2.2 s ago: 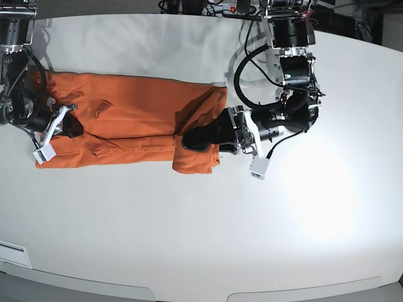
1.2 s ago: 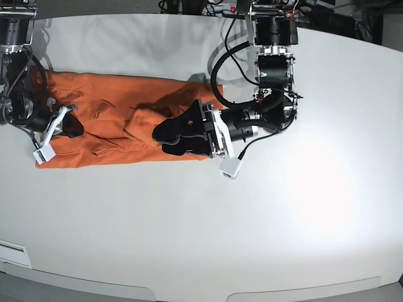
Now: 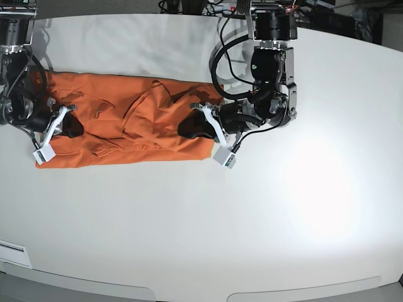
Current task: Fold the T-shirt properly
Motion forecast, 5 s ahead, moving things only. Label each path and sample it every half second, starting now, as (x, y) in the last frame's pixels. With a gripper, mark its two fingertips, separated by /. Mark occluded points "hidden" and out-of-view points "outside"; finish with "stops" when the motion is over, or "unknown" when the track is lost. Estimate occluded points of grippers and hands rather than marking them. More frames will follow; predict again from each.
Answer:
orange T-shirt: (125, 120) (120, 121) (125, 123) (127, 123) (127, 124) (119, 120) (93, 123) (93, 127) (116, 127) (145, 121) (167, 114)
robot's left gripper: (182, 134)/(182, 134) (177, 133)/(177, 133) (195, 133)/(195, 133) (196, 133)/(195, 133) (196, 134)/(196, 134) (193, 140)/(185, 135) (211, 151)/(200, 142) (232, 150)/(220, 141) stops
robot's right gripper: (84, 127)/(83, 127) (72, 170)/(59, 174) (34, 135)/(24, 133) (50, 119)/(44, 115) (77, 120)/(72, 118) (76, 115)/(75, 115) (30, 140)/(29, 140) (37, 167)/(35, 168) (105, 143)/(104, 144) (138, 134)/(136, 136) (154, 124)/(152, 126)

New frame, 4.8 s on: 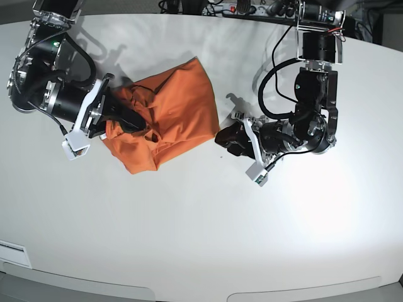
orange T-shirt: (164, 116) (171, 112) (179, 107) (184, 103) (185, 102) (185, 101) (185, 100) (186, 99) (186, 99) (191, 99) (203, 100)
robot's left gripper: (230, 151)/(219, 142) (229, 152)/(217, 143) (228, 152)/(217, 143) (228, 154)/(217, 145) (241, 154)/(230, 145) (252, 154)/(241, 145) (251, 155)/(239, 146) (252, 155)/(241, 146) (276, 158)/(264, 149) stops
robot's right gripper: (144, 129)/(143, 130) (155, 128)/(153, 129) (211, 79)/(202, 104) (211, 83)/(200, 108) (202, 108)/(190, 134) (158, 106)/(158, 107) (200, 98)/(200, 99) (240, 148)/(239, 149) (152, 140)/(152, 141) (185, 98)/(184, 99) (232, 115)/(231, 116)

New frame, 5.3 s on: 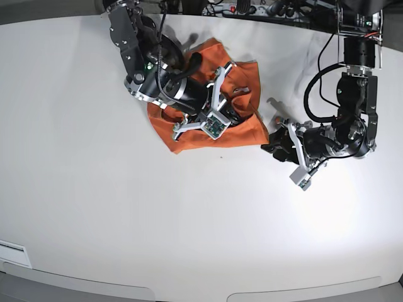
orange T-shirt: (211, 101) (221, 104) (225, 104) (224, 103) (217, 104) (207, 107) (197, 110) (197, 133) (203, 147) (208, 151) (208, 151)
robot's left gripper: (276, 158)/(265, 149) (298, 164)/(287, 155) (301, 165)/(290, 157) (273, 148)/(273, 148) (231, 104)/(231, 104) (224, 90)/(224, 89) (207, 98)/(207, 97) (215, 153)/(215, 153) (213, 185)/(213, 185) (249, 181)/(249, 181) (283, 153)/(282, 153)
robot's right gripper: (244, 123)/(243, 124) (274, 158)/(273, 159) (298, 134)/(284, 160) (213, 183)/(213, 184) (211, 168)/(210, 169) (223, 148)/(223, 149) (188, 129)/(188, 129) (154, 105)/(154, 106) (168, 109)/(167, 110) (159, 143)/(158, 144) (156, 151)/(155, 152)

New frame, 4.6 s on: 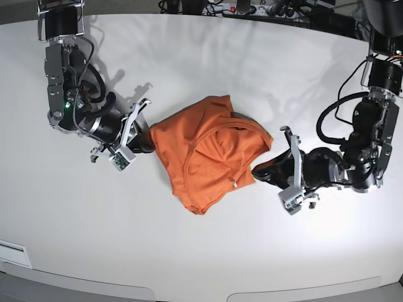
orange T-shirt: (208, 151) (208, 151) (207, 152) (206, 154) (210, 158) (218, 164) stops
robot's left gripper: (256, 176)/(256, 176) (282, 146)/(276, 140) (263, 138)/(240, 129) (257, 148)/(256, 147) (261, 176)/(259, 176) (273, 185)/(270, 184) (277, 173)/(276, 173) (265, 144)/(265, 143) (261, 104)/(261, 104) (294, 18)/(294, 18) outside
robot's right gripper: (157, 149)/(156, 150) (156, 152)/(155, 152) (156, 151)/(155, 152) (152, 151)/(152, 152) (152, 151)/(152, 151) (155, 150)/(154, 151) (157, 154)/(156, 155) (104, 138)/(104, 139) (69, 79)/(68, 80) (77, 11)/(77, 11) outside

